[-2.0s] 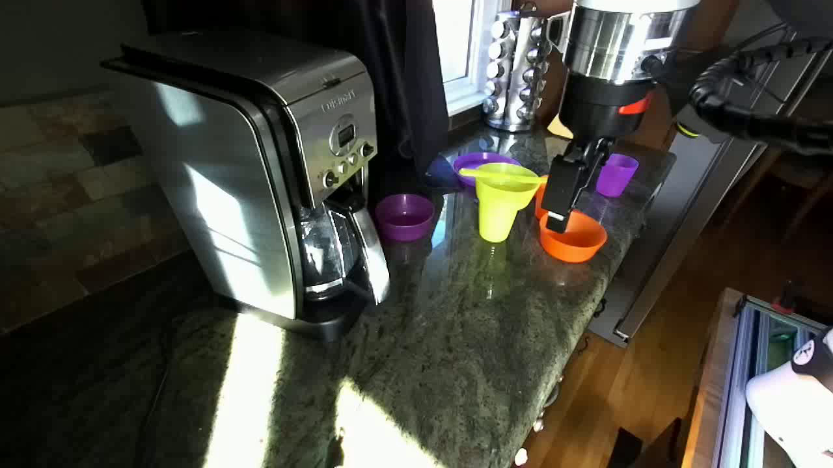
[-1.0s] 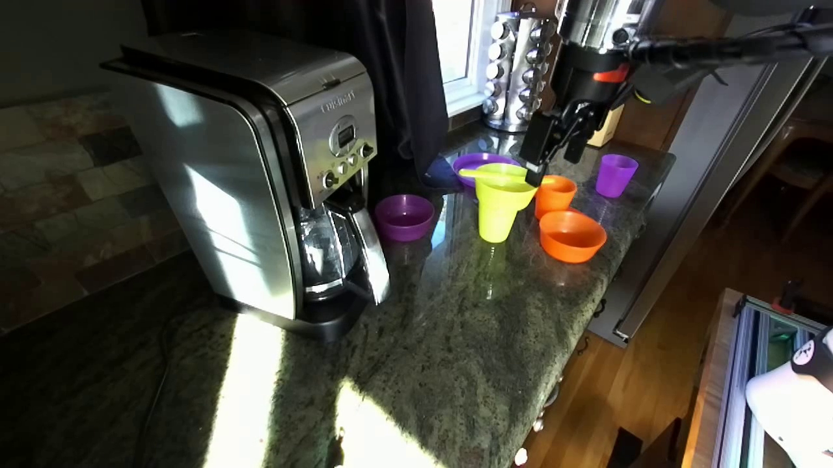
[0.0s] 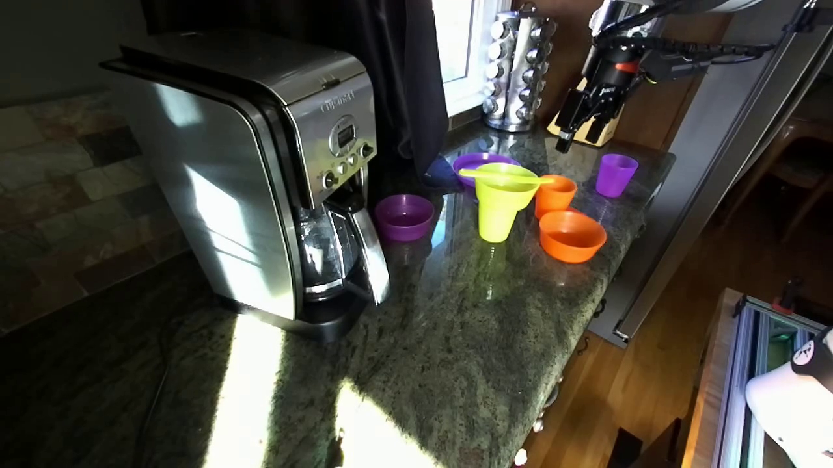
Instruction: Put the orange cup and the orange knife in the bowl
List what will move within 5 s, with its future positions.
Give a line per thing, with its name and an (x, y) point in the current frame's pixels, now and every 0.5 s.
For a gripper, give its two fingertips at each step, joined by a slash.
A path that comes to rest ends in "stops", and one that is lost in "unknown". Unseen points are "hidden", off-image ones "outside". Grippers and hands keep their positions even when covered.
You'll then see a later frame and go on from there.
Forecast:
orange cup: (554, 199) (554, 199) (554, 199) (554, 199) (554, 199) (554, 197) (550, 191) (558, 181) (587, 186) (596, 208) (586, 213)
gripper: (589, 141)/(563, 151) (590, 152)/(566, 162) (590, 153)/(566, 163) (584, 158)/(562, 170) (578, 177)/(561, 187) (567, 186)/(563, 189) (559, 179)/(558, 179) (567, 169)/(566, 170) (593, 171)/(593, 172) (598, 191)/(598, 192) (586, 197)/(586, 197)

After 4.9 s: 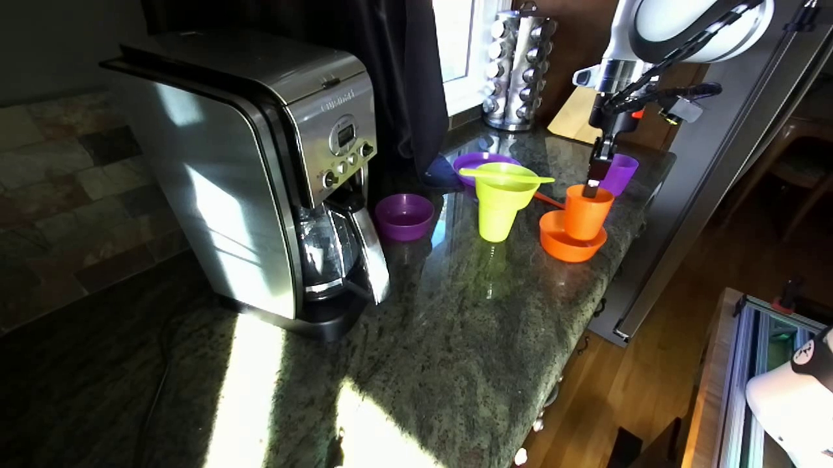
gripper: (588, 196)/(588, 197) (583, 202)/(582, 202) (579, 206)/(579, 207) (578, 202)/(577, 210) (582, 184)/(580, 198) (590, 145)/(583, 155) (593, 131)/(580, 139) (588, 138)/(572, 146) (575, 159)/(556, 168) (571, 173)/(550, 185) (573, 183)/(552, 196)

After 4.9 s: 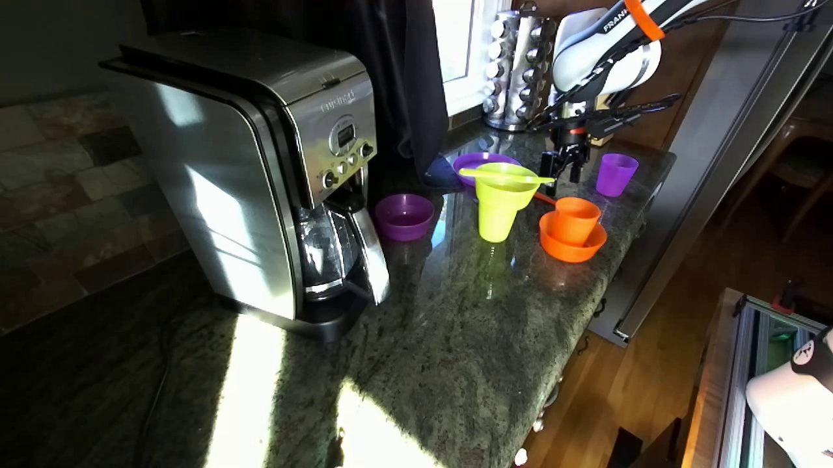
orange plastic knife: (566, 208) (566, 208) (566, 208) (565, 207) (567, 197) (571, 183) (574, 169) (568, 168) (563, 167) (558, 166) (556, 165)
gripper: (573, 182)/(552, 195) (574, 189)/(552, 202) (567, 197)/(547, 208) (561, 202)/(553, 206) (555, 202)/(551, 204) (556, 188)/(553, 190) (573, 166)/(570, 168) (583, 160)/(581, 162) (566, 165)/(564, 166) (557, 166)/(554, 167) (556, 165)/(554, 166)

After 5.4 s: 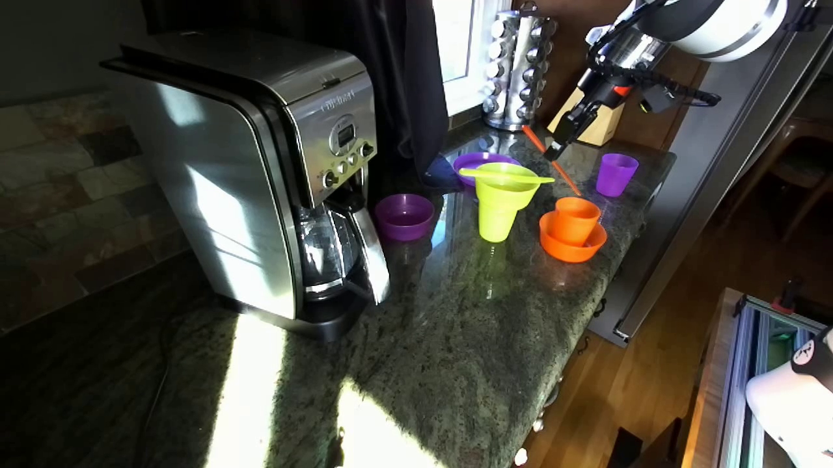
gripper: (551, 158)/(548, 160) (556, 158)/(554, 160) (560, 153)/(557, 154) (557, 154)/(554, 155) (550, 152)/(547, 153) (552, 162)/(549, 164) (551, 169)/(549, 171) (552, 175)/(550, 177) (554, 168)/(552, 170) stops

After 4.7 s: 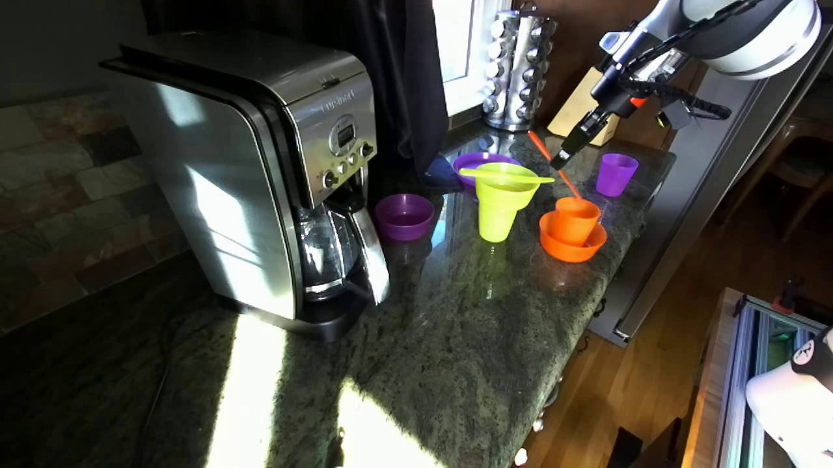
orange plastic knife: (556, 166) (555, 163) (555, 159) (550, 165) (545, 172) (544, 171) (545, 171) (546, 174) (547, 177) (544, 192) (542, 207)
gripper: (556, 166)/(554, 168) (554, 165)/(552, 167) (554, 157)/(552, 159) (553, 159)/(552, 161) (545, 171)/(544, 174) (544, 172)/(544, 174) (545, 169)/(545, 171) (546, 166)/(544, 168) (546, 174)/(545, 176) (546, 178)/(545, 180) (549, 176)/(545, 184)

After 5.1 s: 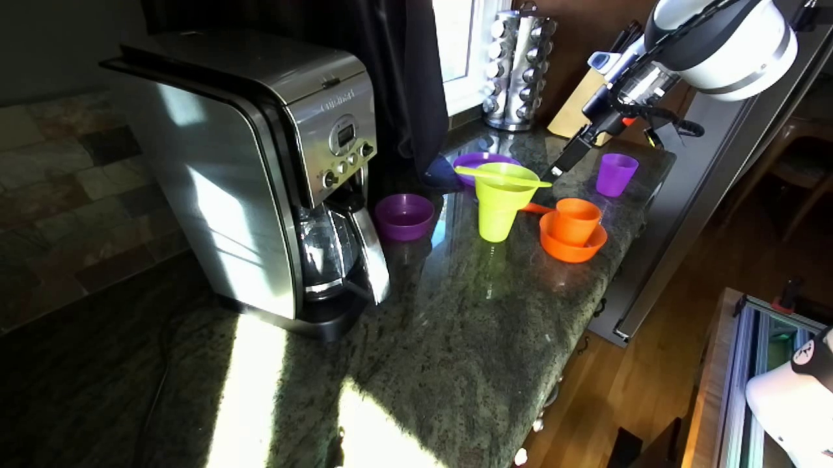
gripper: (550, 175)/(545, 184) (556, 168)/(549, 180) (568, 160)/(555, 173) (574, 163)/(565, 180) (554, 160)/(546, 180) (562, 152)/(556, 172) (563, 158)/(562, 178) (550, 174)/(553, 194) (544, 184)/(550, 204) (543, 192)/(550, 211) (544, 204)/(549, 217)

